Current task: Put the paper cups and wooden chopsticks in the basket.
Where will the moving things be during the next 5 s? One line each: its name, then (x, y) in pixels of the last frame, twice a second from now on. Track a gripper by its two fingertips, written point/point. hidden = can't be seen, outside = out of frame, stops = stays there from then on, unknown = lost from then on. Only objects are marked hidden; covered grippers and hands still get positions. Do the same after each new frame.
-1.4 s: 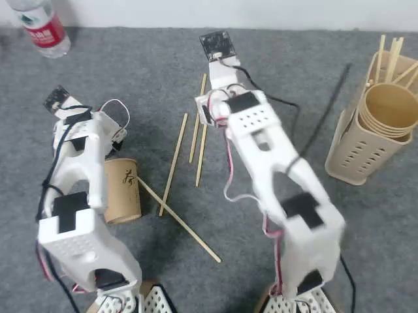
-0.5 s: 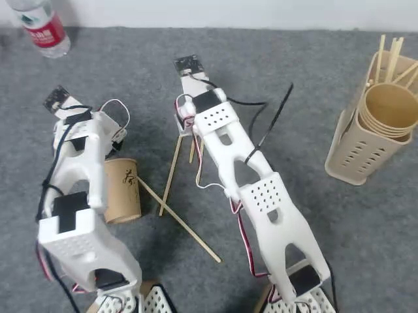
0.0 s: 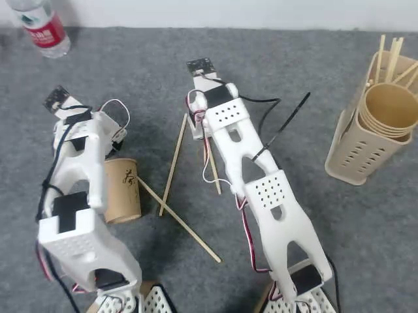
wooden chopstick: (209, 145) (215, 130) (221, 115) (227, 100) (306, 78) (378, 57) (411, 44) hidden hidden (388, 72) (388, 72)
left gripper: (106, 155)/(112, 151) (106, 155)/(112, 151) (106, 155)/(112, 151) (106, 155)/(112, 151) (106, 155)/(112, 151) (106, 155)/(112, 151) (106, 155)/(112, 151) (106, 155)/(112, 151) (106, 155)/(112, 151) (110, 150)/(116, 147) (95, 139)/(102, 136)
right gripper: (206, 143)/(212, 141) (212, 128)/(218, 127) (218, 114)/(224, 112) (223, 100)/(230, 98) (301, 86)/(309, 85) (373, 61)/(381, 62) (410, 8)/(417, 11) (410, 18)/(417, 21) (410, 27)/(417, 31) (356, 82)/(368, 83) (305, 138)/(317, 137)

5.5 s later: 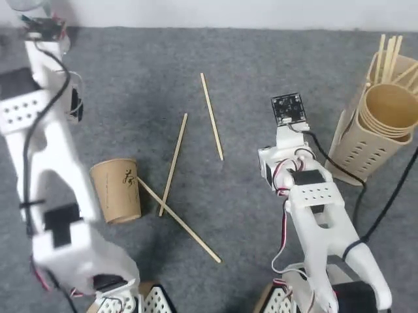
brown paper cup: (118, 190) (118, 191) (119, 192) (116, 206) (112, 223) (111, 230) (112, 230) (113, 230) (116, 203) (149, 168) (194, 54)
left gripper: (65, 125)/(75, 123) (89, 147)/(97, 145) (113, 168)/(119, 168) (110, 194)/(117, 194) (100, 221)/(108, 222) (97, 232)/(105, 234) (99, 234)/(106, 236) (100, 235)/(107, 237) (96, 205)/(103, 207) (115, 155)/(123, 158) (153, 38)/(161, 42)
right gripper: (280, 174)/(287, 172) (274, 176)/(281, 174) (268, 178)/(275, 176) (267, 179)/(274, 177) (267, 180)/(274, 178) (267, 181)/(273, 178) (266, 181)/(273, 179) (266, 182)/(272, 179) (266, 182)/(272, 179) (266, 182)/(272, 179) (278, 172)/(285, 170)

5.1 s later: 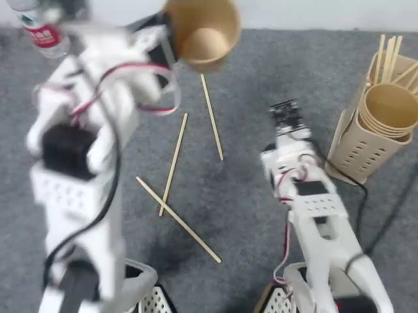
wooden chopstick: (174, 164) hidden (174, 164) (174, 164) (174, 164) (174, 164) (174, 164) (174, 164) (173, 165) (173, 166) (176, 147)
brown paper cup: (202, 31) (304, 42) (394, 75) (393, 87) (392, 99) (392, 106) stops
left gripper: (161, 14)/(168, 18) (266, 18)/(273, 23) (361, 47)/(369, 50) (362, 48)/(375, 53) (362, 49)/(381, 55) (290, 38)/(307, 43) (165, 85)/(190, 85) (151, 135)/(173, 133) (161, 148)/(175, 147) (170, 161)/(177, 162) (174, 142)/(181, 144)
right gripper: (281, 170)/(287, 168) (357, 138)/(363, 138) (406, 172)/(411, 175) (402, 170)/(407, 173) (399, 169)/(404, 171) (386, 164)/(391, 166) (353, 156)/(359, 157) (342, 154)/(348, 155) (340, 155)/(347, 156) stops

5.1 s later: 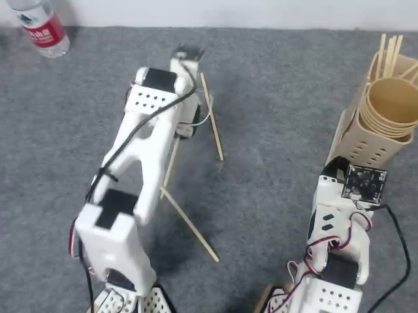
wooden chopstick: (176, 143) (216, 57) hidden hidden hidden (385, 70) (382, 70) (382, 70) (382, 70) (382, 70) (375, 70)
left gripper: (175, 137)/(182, 138) (212, 57)/(218, 59) (351, 12)/(358, 14) (372, 18)/(380, 22) (393, 24)/(402, 30) (376, 21)/(386, 26) (245, 11)/(259, 15) (95, 36)/(115, 31) (73, 55)/(93, 48) (88, 114)/(108, 106) (113, 174)/(130, 166)
right gripper: (339, 156)/(346, 158) (339, 156)/(346, 158) (324, 156)/(330, 156) (319, 156)/(326, 157) (314, 157)/(321, 157) (311, 157)/(318, 157) (313, 154)/(321, 154) (330, 136)/(346, 134) (355, 93)/(385, 90) (375, 91)/(405, 95) (372, 105)/(399, 104)

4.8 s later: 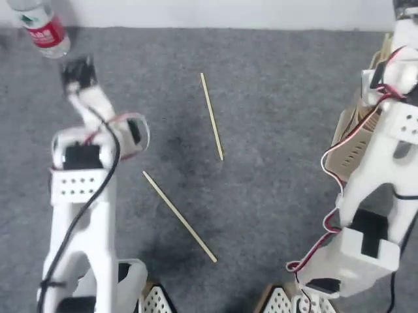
wooden chopstick: hidden (372, 72) (384, 72) (384, 72) (385, 72) (385, 72) (376, 74) (374, 72) hidden hidden hidden
wooden chopstick: (382, 70) (365, 70) (380, 70) (380, 70) (380, 70) (380, 70) (371, 73) (368, 71) hidden hidden hidden
brown paper cup: (392, 106) (374, 105) (389, 104) (388, 102) (387, 100) (385, 98) (380, 96) (380, 94) (387, 97) (398, 102) (408, 108)
beige plastic basket: (374, 121) (366, 119) (372, 120) (372, 120) (372, 120) (372, 119) (368, 120) (368, 119) (372, 119) (377, 120) (383, 121)
left gripper: (114, 158)/(131, 149) (112, 199)/(127, 190) (116, 201)/(131, 192) (116, 201)/(131, 192) (117, 201)/(132, 192) stops
right gripper: (375, 101)/(404, 101) (367, 111)/(391, 109) (377, 108)/(399, 103) (375, 113)/(395, 106) (372, 119)/(392, 108) (370, 125)/(388, 111) (367, 128)/(384, 114) (368, 126)/(385, 113) (371, 124)/(389, 112) (377, 122)/(394, 113) (382, 120)/(399, 113)

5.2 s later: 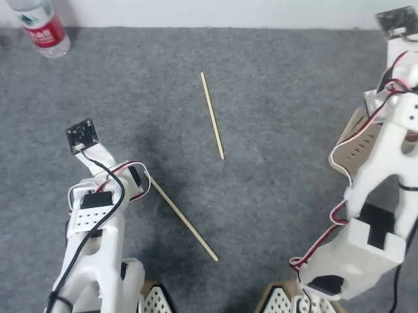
wooden chopstick: hidden hidden (399, 71) (401, 72) hidden hidden (398, 72) (397, 72) (388, 73) (369, 73) (361, 71)
wooden chopstick: hidden hidden (394, 69) (396, 69) hidden hidden (393, 69) (392, 70) (384, 70) (365, 68) (357, 67)
brown paper cup: (413, 110) (408, 109) (400, 106) hidden (400, 106) (399, 106) (398, 106) (395, 106) (377, 102) (337, 89) hidden
beige plastic basket: (385, 122) (383, 121) (379, 119) (379, 119) (379, 119) (379, 119) (379, 119) (378, 120) (365, 117) (335, 109) (322, 104)
right gripper: (384, 119)/(402, 113) (380, 120)/(397, 110) (371, 120)/(389, 104) (377, 122)/(400, 102) (379, 123)/(404, 110) (372, 131)/(395, 116) (365, 140)/(386, 123) (363, 141)/(378, 127) (349, 129)/(358, 122) (310, 109)/(318, 104) (287, 93)/(305, 86)

